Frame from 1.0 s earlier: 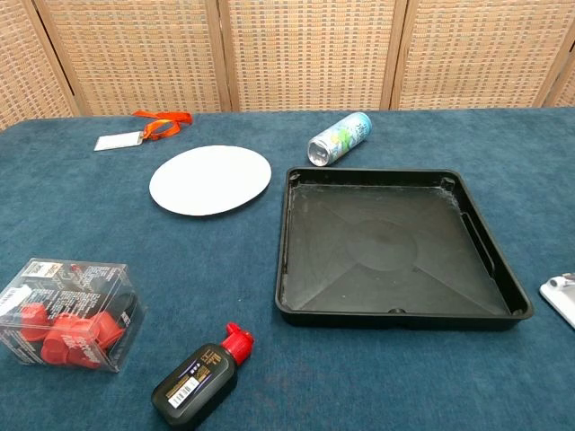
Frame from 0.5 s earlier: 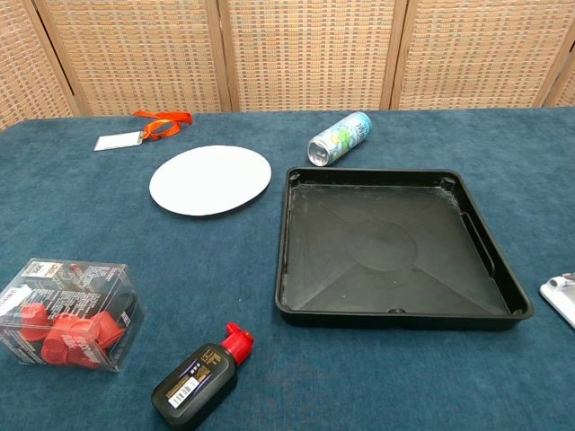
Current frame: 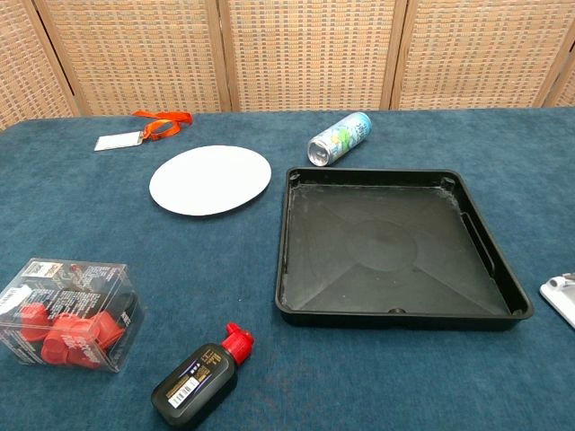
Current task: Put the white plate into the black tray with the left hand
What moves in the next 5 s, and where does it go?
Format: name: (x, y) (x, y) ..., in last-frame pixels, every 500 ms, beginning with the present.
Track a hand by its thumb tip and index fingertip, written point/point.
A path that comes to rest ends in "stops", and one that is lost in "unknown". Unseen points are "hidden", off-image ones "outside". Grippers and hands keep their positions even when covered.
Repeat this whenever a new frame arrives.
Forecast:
white plate: (210, 181) (210, 181) (210, 181) (210, 181) (210, 181) (210, 181) (211, 180) (213, 179) (219, 175) (221, 160) (257, 102)
left robot hand: outside (28, 164)/(47, 103) (96, 189)/(109, 148) (121, 210)/(134, 175) (135, 216)/(148, 183) (156, 217)/(168, 184) (165, 218)/(178, 189) (177, 212)/(186, 191) (185, 203)/(191, 195) (190, 170)/(194, 162) (218, 92)/(223, 81)

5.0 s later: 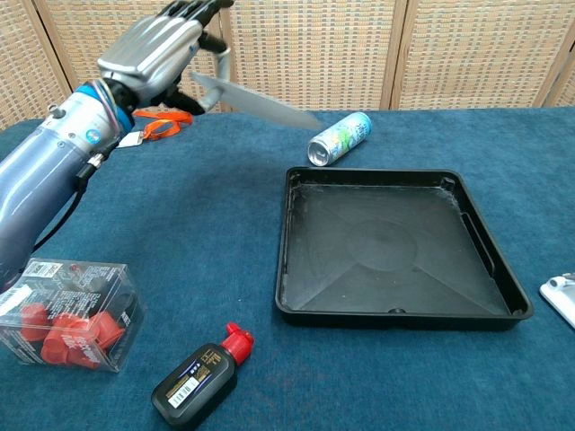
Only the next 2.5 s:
white plate: (257, 102) (340, 128) (390, 197) (393, 236) stops
left robot hand: (218, 92)/(223, 81) (296, 113)/(301, 102) (348, 181)/(355, 172) (339, 235)/(394, 136) (280, 204)/(324, 89) (215, 178)/(243, 54)

